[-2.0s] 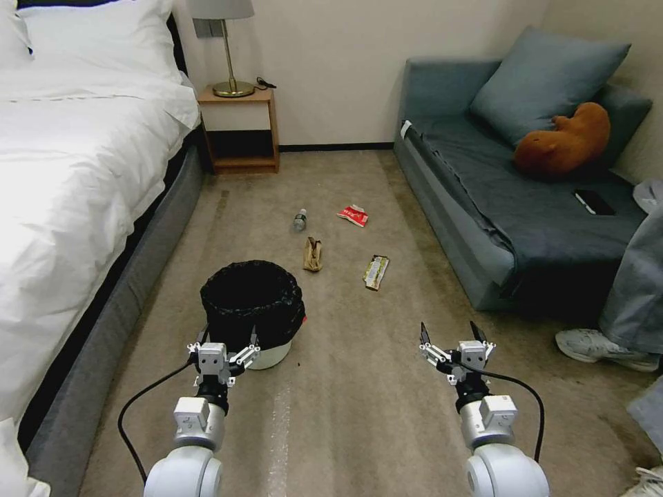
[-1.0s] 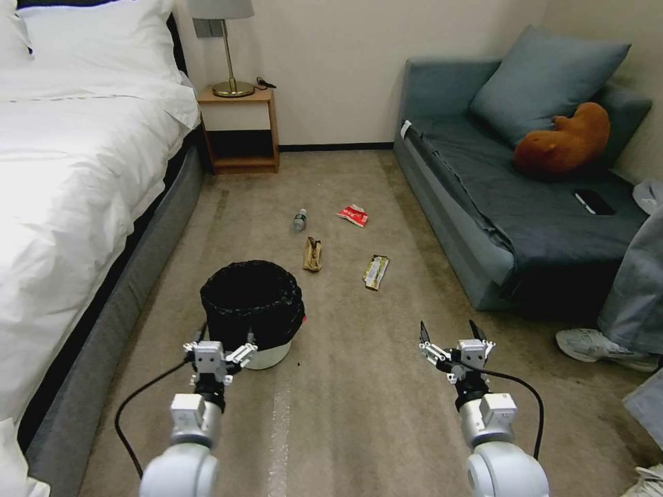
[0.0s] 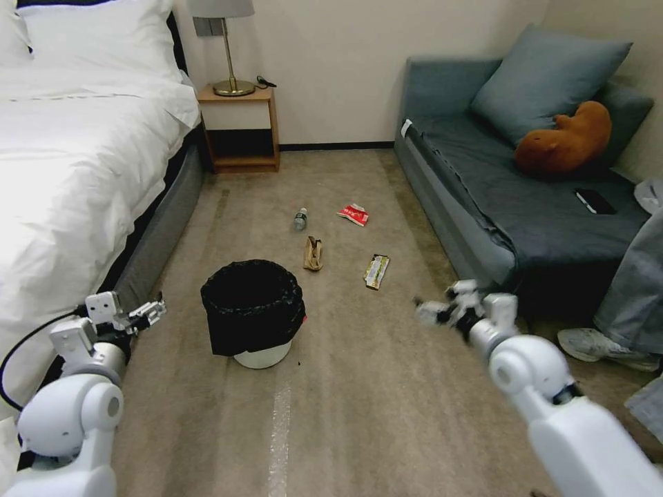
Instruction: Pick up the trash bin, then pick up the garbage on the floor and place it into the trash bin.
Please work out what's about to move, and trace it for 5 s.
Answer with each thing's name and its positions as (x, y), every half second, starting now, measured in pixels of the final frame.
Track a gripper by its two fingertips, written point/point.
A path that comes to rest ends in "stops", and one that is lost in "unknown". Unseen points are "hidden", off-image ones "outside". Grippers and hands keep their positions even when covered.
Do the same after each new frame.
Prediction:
trash bin with black liner: (253, 313) (253, 313) (253, 313) (253, 313) (253, 313) (253, 313) (253, 313) (258, 311) (259, 311) (244, 306) (224, 299)
robot's left gripper: (109, 309)/(161, 296) (112, 267)/(162, 258) (124, 279)/(168, 264) (171, 276)/(207, 260) (178, 279)/(211, 259) (196, 286)/(227, 265) (202, 300)/(232, 279) (213, 307)/(238, 289) (217, 303)/(227, 295) (214, 298)/(215, 297) (194, 287)/(195, 286)
robot's right gripper: (449, 302)/(410, 305) (463, 289)/(424, 293) (463, 296)/(423, 301) (474, 303)/(433, 306) (479, 313)/(438, 316) (474, 319)/(433, 321) (469, 324)/(429, 326) (468, 322)/(428, 323) (462, 322)/(422, 323) (457, 326)/(418, 328) (458, 328)/(418, 330)

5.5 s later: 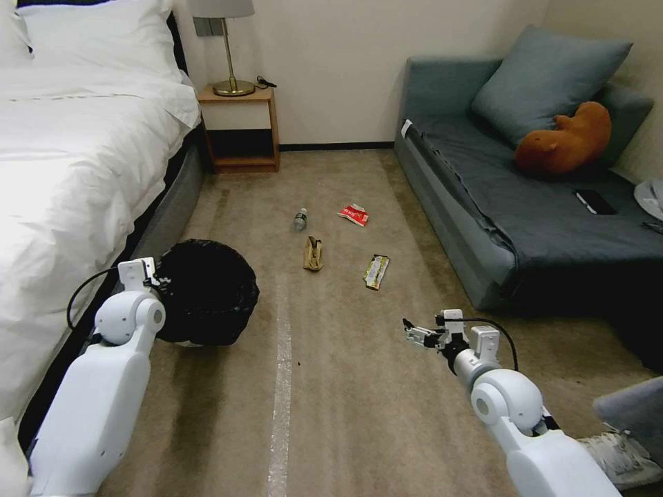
trash bin with black liner: (205, 293) (170, 309) (168, 314) (172, 313) (172, 313) (172, 311) (170, 310) (171, 312) (172, 314) (172, 316) (173, 320)
yellow and silver wrapper: (376, 271) (376, 271) (376, 271) (378, 283) (381, 296) (383, 311) (386, 328) (388, 350) (391, 373) (394, 392) (396, 404)
brown paper bag: (313, 255) (313, 255) (313, 255) (312, 265) (312, 276) (312, 290) (311, 307) (309, 326) (308, 346) (306, 363) (306, 374)
beige jacket: hidden hidden hidden hidden (603, 234) hidden (631, 218) (625, 239) (629, 255) (632, 268) (635, 276)
robot's left gripper: (155, 281)/(157, 281) (117, 298)/(118, 298) (118, 303)/(119, 302) (123, 302)/(124, 301) (122, 301)/(123, 301) (119, 299)/(120, 299) (120, 299)/(121, 299) (120, 301)/(121, 300) (121, 301)/(122, 301) (122, 304)/(123, 304) (125, 309)/(126, 309)
robot's right gripper: (442, 319)/(404, 321) (409, 313)/(373, 319) (414, 315)/(378, 322) (417, 318)/(381, 325) (413, 321)/(377, 329) (413, 326)/(377, 335) (410, 329)/(375, 338) (409, 333)/(373, 343) (408, 337)/(373, 347) (402, 341)/(367, 351) (408, 336)/(375, 348)

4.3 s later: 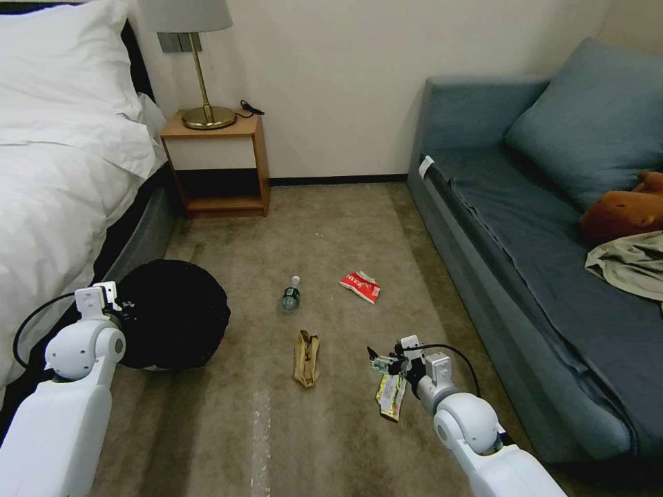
trash bin with black liner: (171, 315) (173, 318) (173, 321) (172, 320) (175, 321) (177, 322) (178, 322) (179, 322) (181, 321) (184, 319) (187, 316)
yellow and silver wrapper: (393, 387) (395, 399) (397, 409) (397, 409) (397, 409) (397, 410) (401, 410) (410, 411) (417, 411) (421, 410) (425, 409)
brown paper bag: (307, 358) (306, 369) (306, 378) stops
beige jacket: (631, 265) (634, 273) (636, 280) stops
robot's left gripper: (122, 303)/(123, 303) (126, 308)/(127, 307) (126, 309)/(127, 309) (122, 308)/(123, 308) (127, 309)/(129, 309) (128, 310)/(129, 309) (128, 311)/(130, 310) (130, 311)/(131, 311) (132, 309)/(133, 309) (133, 309)/(134, 309) (139, 305)/(140, 305)
robot's right gripper: (405, 340)/(370, 349) (406, 338)/(373, 349) (403, 340)/(372, 351) (410, 355)/(379, 366) (411, 376)/(380, 388) (419, 381)/(388, 394) (416, 386)/(389, 398) (410, 389)/(394, 395) (415, 387)/(409, 390) (410, 377)/(410, 377) (407, 381)/(407, 381)

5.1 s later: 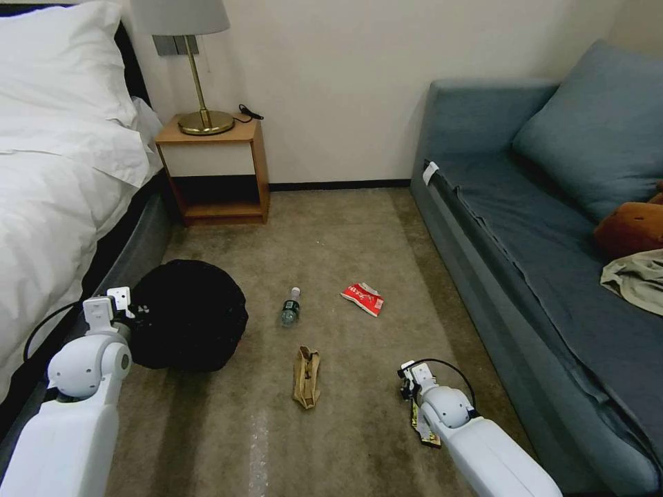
trash bin with black liner: (187, 316) (194, 317) (195, 319) (202, 322) (206, 322) (209, 320) (216, 320) (225, 320) (240, 317) stops
yellow and silver wrapper: (426, 409) (426, 409) (426, 409) (426, 409) (423, 406) (428, 403) (414, 375) (394, 339) (312, 294) (263, 288) (249, 306)
robot's left gripper: (143, 305)/(144, 305) (148, 308)/(149, 307) (150, 308)/(151, 308) (157, 309)/(158, 309) (165, 309)/(166, 309) (166, 308)/(167, 308) (171, 309)/(172, 308) (182, 308)/(183, 308) (200, 304)/(201, 304) stops
robot's right gripper: (409, 380)/(409, 380) (418, 378)/(404, 384) (444, 374)/(414, 386) (447, 380)/(416, 391) (446, 383)/(419, 392) (439, 383)/(426, 388) (429, 370)/(428, 370) (399, 323)/(399, 323) (304, 266)/(304, 266) (259, 263)/(259, 263) (255, 282)/(245, 288)

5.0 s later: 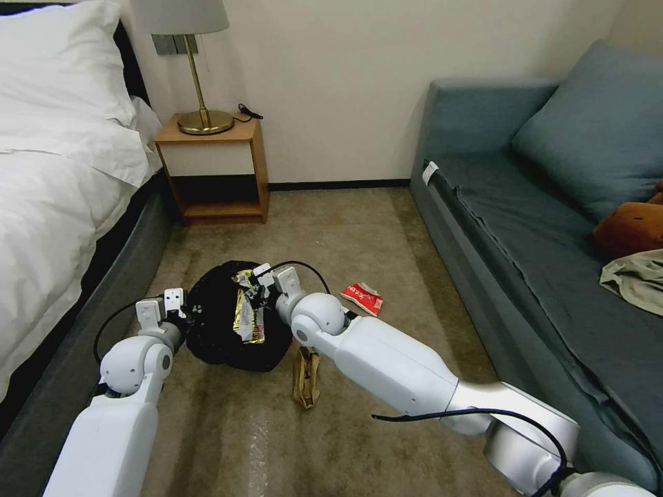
trash bin with black liner: (239, 316) (230, 316) (200, 307) (182, 302) (179, 301) (183, 297) (189, 295) (194, 295) (195, 297) (191, 300) (187, 303)
yellow and silver wrapper: (249, 306) (237, 305) (206, 297) (188, 291) (184, 288) (189, 285) (194, 284) (200, 285) (200, 286) (196, 289) (192, 291)
brown paper bag: (306, 378) (306, 378) (306, 378) (306, 378) (306, 378) (306, 378) (306, 378) (306, 378) (306, 377) (304, 365) (302, 353)
robot's left gripper: (200, 303)/(201, 303) (188, 304)/(189, 304) (154, 301)/(155, 301) (132, 297)/(134, 297) (133, 298)/(134, 298) (131, 292)/(132, 292) (141, 292)/(142, 291) (147, 292)/(148, 292) (147, 293)/(148, 292) (145, 294)/(147, 294) (142, 299)/(143, 299)
robot's right gripper: (255, 282)/(245, 288) (264, 281)/(233, 298) (292, 275)/(258, 291) (324, 311)/(294, 329) (320, 347)/(292, 368) (319, 364)/(291, 385) (325, 372)/(297, 392) (327, 378)/(300, 398) (319, 386)/(304, 398) (311, 388)/(309, 390) (308, 371)/(308, 371)

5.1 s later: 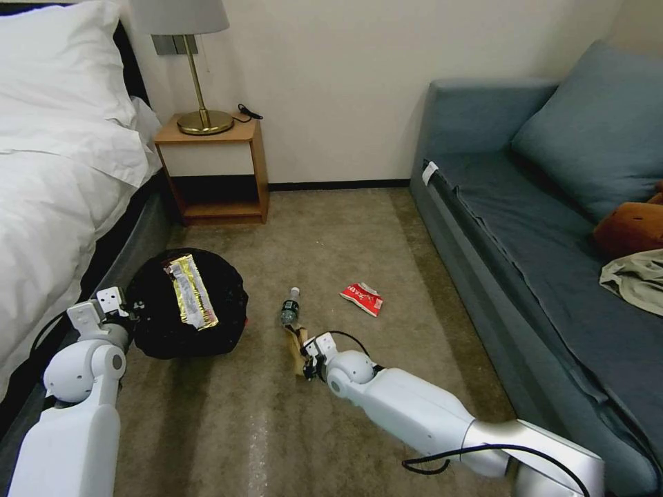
trash bin with black liner: (186, 303) (186, 303) (191, 302) (207, 302) (222, 302) (228, 304) (222, 309) (216, 312) (207, 307) (202, 302) (200, 301)
yellow and silver wrapper: (192, 292) (190, 292) (197, 291) (212, 292) (230, 291) (242, 294) (239, 300) (232, 304) (222, 300) (219, 295) (217, 295)
brown paper bag: (301, 351) (322, 307) (309, 260) (244, 242) (207, 269) (211, 288) hidden hidden hidden hidden hidden
robot's left gripper: (141, 300)/(142, 300) (137, 298)/(138, 297) (145, 296)/(146, 296) (162, 294)/(163, 294) (178, 292)/(179, 292) (185, 298)/(186, 298) (182, 298)/(183, 298) (173, 308)/(174, 308) (161, 304)/(162, 304) (159, 299)/(160, 299) (153, 304)/(154, 304)
robot's right gripper: (309, 366)/(308, 366) (329, 324)/(329, 324) (319, 272)/(319, 272) (259, 259)/(258, 259) (203, 291)/(203, 291) (228, 303)/(228, 303) (243, 309)/(226, 316) (258, 287)/(224, 303) (336, 287)/(303, 296) (371, 293)/(338, 298) (368, 314)/(336, 321)

